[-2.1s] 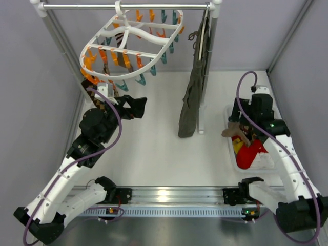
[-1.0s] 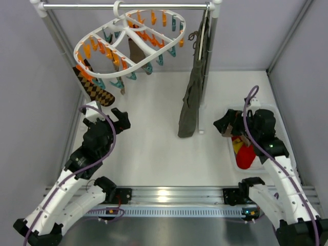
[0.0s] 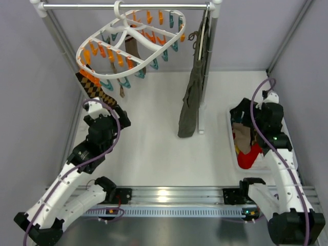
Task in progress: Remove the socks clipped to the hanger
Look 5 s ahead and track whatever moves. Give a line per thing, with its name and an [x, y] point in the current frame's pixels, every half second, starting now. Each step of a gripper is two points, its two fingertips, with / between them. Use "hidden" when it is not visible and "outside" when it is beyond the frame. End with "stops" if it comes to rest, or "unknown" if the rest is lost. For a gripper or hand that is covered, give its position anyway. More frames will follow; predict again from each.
white oval clip hanger: [131, 45] [130, 45] [131, 45] [130, 45] [129, 45] [130, 42] [132, 42] [136, 41] [134, 40] [134, 39] [133, 38]
dark brown and orange argyle sock: [96, 89] [95, 91] [98, 94] [102, 95] [108, 96] [124, 102] [139, 103] [151, 105] hidden hidden hidden
tan argyle sock: [115, 72] [111, 73] [112, 77] [107, 76] [102, 75] [103, 77] [105, 97] [116, 91] [109, 97] [111, 93] [111, 90]
brown sock with striped cuff: [133, 50] [126, 49] [126, 53] [121, 54] [117, 56] [113, 59] [103, 73] [106, 70] [101, 76] [101, 75] [101, 73]
robot's left gripper: [106, 118]/[125, 112] [99, 115]/[116, 106] [94, 114]/[110, 106] [106, 101]/[106, 101] [122, 110]/[122, 110] [136, 115]/[136, 115] [149, 114]/[149, 114] [161, 112]/[161, 112] stops
robot's right gripper: [232, 110]/[249, 116] [215, 124]/[224, 117] [207, 142]/[210, 127] [204, 141]/[208, 126] [207, 122]/[214, 109] [193, 108]/[203, 97] [164, 103]/[179, 90] [137, 99]/[156, 85] [127, 100]/[141, 86] [125, 92]/[138, 80] [125, 87]/[134, 78]

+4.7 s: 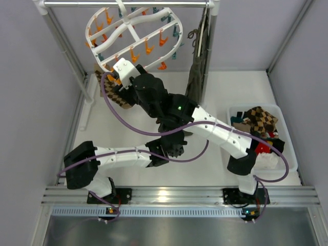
white oval clip hanger: [134, 37] [132, 38] [131, 39] [133, 40] [132, 41] [132, 41] [132, 42] [131, 42] [130, 42] stops
dark brown and orange argyle sock: hidden hidden hidden [148, 133] [165, 142] [198, 157] [242, 147] [264, 146] [264, 148] [261, 147] [260, 148]
brown sock with striped cuff: [101, 73] [101, 73] [99, 74] [100, 76] [100, 76] [100, 75] [100, 72] [101, 70] [103, 67] [106, 64] [108, 61]
robot's left gripper: [163, 112]/[163, 112] [162, 112]/[162, 112] [160, 117]/[160, 117] [155, 124]/[155, 124] [167, 142]/[167, 142] [196, 159]/[196, 159] [244, 149]/[244, 149] [270, 146]/[272, 147] [249, 139]/[264, 151] [199, 136]/[218, 145] [143, 127]/[162, 126]
robot's right gripper: [126, 89]/[138, 77] [125, 88]/[130, 82] [125, 86]/[129, 82] [124, 87]/[129, 82] [129, 105]/[145, 88] [180, 120]/[198, 103] [257, 112]/[276, 106] [262, 114]/[282, 109] [256, 114]/[277, 109] [244, 114]/[266, 109] [227, 112]/[249, 105]

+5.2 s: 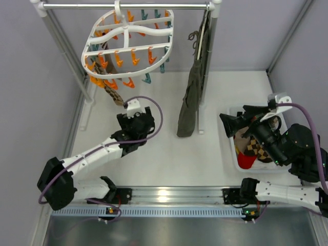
tan argyle sock: [109, 86] [101, 78] [102, 74] [102, 77] [112, 89] [121, 98] [136, 99] [147, 103] [155, 107] [158, 104] [159, 111]
brown sock with striped cuff: [109, 60] [111, 59] [113, 58] [114, 57] [111, 64] [95, 78] [113, 97] [120, 96] [115, 100] [121, 100] [114, 101]
robot's left gripper: [129, 121]/[146, 117] [107, 104]/[123, 97] [110, 89]/[114, 88] [108, 93]/[108, 93] [125, 107]/[125, 107] [135, 116]/[135, 116] [144, 120]/[144, 120] [158, 124]/[158, 124] [166, 122]/[166, 122] [170, 122]/[170, 122] [171, 122]/[171, 122]
robot's right gripper: [221, 113]/[244, 105] [211, 119]/[232, 108] [199, 124]/[218, 109] [193, 125]/[212, 108] [205, 123]/[224, 107] [207, 124]/[225, 108] [184, 121]/[202, 103] [142, 93]/[163, 80] [134, 88]/[154, 76] [137, 84]/[154, 73] [143, 74]/[154, 69]

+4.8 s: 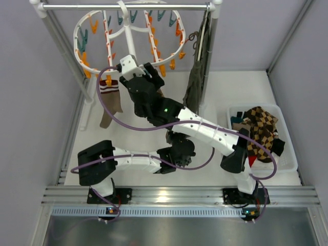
tan argyle sock: [158, 104] [162, 122] [159, 133] [174, 145] [198, 159] [216, 158] [230, 152] [245, 146] stops
brown sock with striped cuff: [110, 102] [121, 100] [116, 98] [113, 100] [112, 96] [110, 94] [107, 95] [105, 96] [104, 93] [102, 92] [102, 90]
robot's left gripper: [171, 122]/[171, 122] [172, 123]/[172, 123] [168, 127]/[168, 127] [180, 141]/[180, 141] [201, 157]/[201, 157] [246, 147]/[246, 147] [258, 139]/[259, 139] [250, 147]/[254, 150] [245, 135]/[258, 147] [218, 131]/[234, 142] [171, 132]/[189, 141]
robot's right gripper: [140, 77]/[155, 70] [146, 72]/[152, 70] [139, 77]/[148, 72] [136, 91]/[157, 77] [176, 115]/[195, 99] [247, 104]/[272, 99] [252, 107]/[277, 104] [243, 111]/[268, 107] stops

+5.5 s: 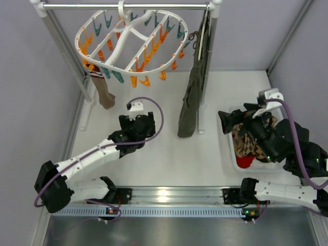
brown sock with striped cuff: [101, 88] [101, 85] [97, 82] [95, 80] [96, 80] [97, 80] [99, 82] [113, 92] [131, 97] [138, 104] [134, 106]
robot's left gripper: [130, 126]/[149, 123] [110, 111]/[126, 103] [101, 103]/[110, 97] [102, 94]/[107, 91] [96, 98]/[107, 90] [98, 89]/[99, 89] [102, 95]/[102, 95] [122, 109]/[122, 109] [138, 116]/[138, 116] [138, 122]/[138, 122] [143, 123]/[143, 123]
robot's right gripper: [220, 110]/[244, 103] [210, 113]/[233, 102] [200, 117]/[222, 104] [194, 118]/[215, 104] [192, 119]/[213, 105] [191, 120]/[212, 105] [187, 123]/[206, 106] [187, 124]/[205, 106] [155, 104]/[172, 85] [132, 89]/[145, 77] [132, 87]/[143, 77]

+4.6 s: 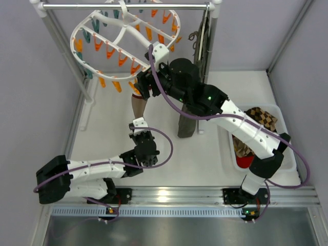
white oval clip hanger: [125, 40] [132, 40] [127, 40] [124, 40] [127, 40] [129, 40] [129, 40] [127, 39] [127, 38] [122, 39] [121, 40]
brown sock with striped cuff: [138, 106] [133, 106] [136, 108] [139, 110] [139, 111] [139, 113] [138, 115] [140, 117] stops
robot's left gripper: [139, 123]/[139, 123] [143, 124]/[143, 124] [147, 124]/[147, 124] [146, 125]/[146, 125] [145, 125]/[145, 125] [147, 127]/[147, 127] [147, 129]/[147, 129] [149, 130]/[149, 130] [151, 130]/[151, 130] stops
robot's right gripper: [134, 86]/[148, 74] [130, 88]/[141, 78] [123, 91]/[132, 81] [128, 90]/[137, 80] [133, 93]/[143, 81] [134, 93]/[141, 82] [128, 92]/[134, 81] [124, 89]/[130, 78] [124, 89]/[130, 77] [126, 89]/[133, 78] [123, 86]/[128, 75]

